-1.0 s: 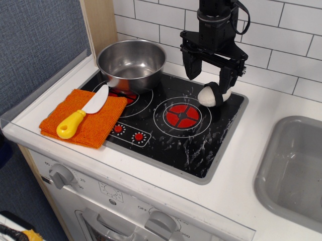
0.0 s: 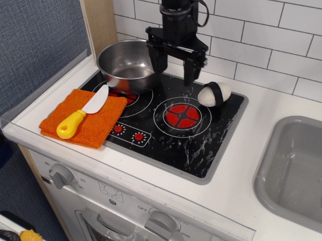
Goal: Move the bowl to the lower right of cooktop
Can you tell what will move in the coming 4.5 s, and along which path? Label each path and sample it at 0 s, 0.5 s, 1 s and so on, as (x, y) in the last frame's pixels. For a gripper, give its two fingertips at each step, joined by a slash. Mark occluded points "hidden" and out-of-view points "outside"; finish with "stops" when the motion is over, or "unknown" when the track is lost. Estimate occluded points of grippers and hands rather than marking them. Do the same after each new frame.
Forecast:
silver metal bowl: (132, 67) (132, 67) (132, 67) (133, 66) (135, 64) (157, 58) (171, 108) (188, 124) (200, 130) (200, 130)
black robot gripper: (158, 73)/(187, 85) (146, 68)/(172, 79) (142, 74)/(164, 83) (152, 74)/(163, 79) (155, 70)/(160, 73) (182, 64)/(188, 68) (197, 118)/(202, 123) (215, 145)/(221, 150) (224, 151)/(238, 163) (200, 136)/(238, 159)

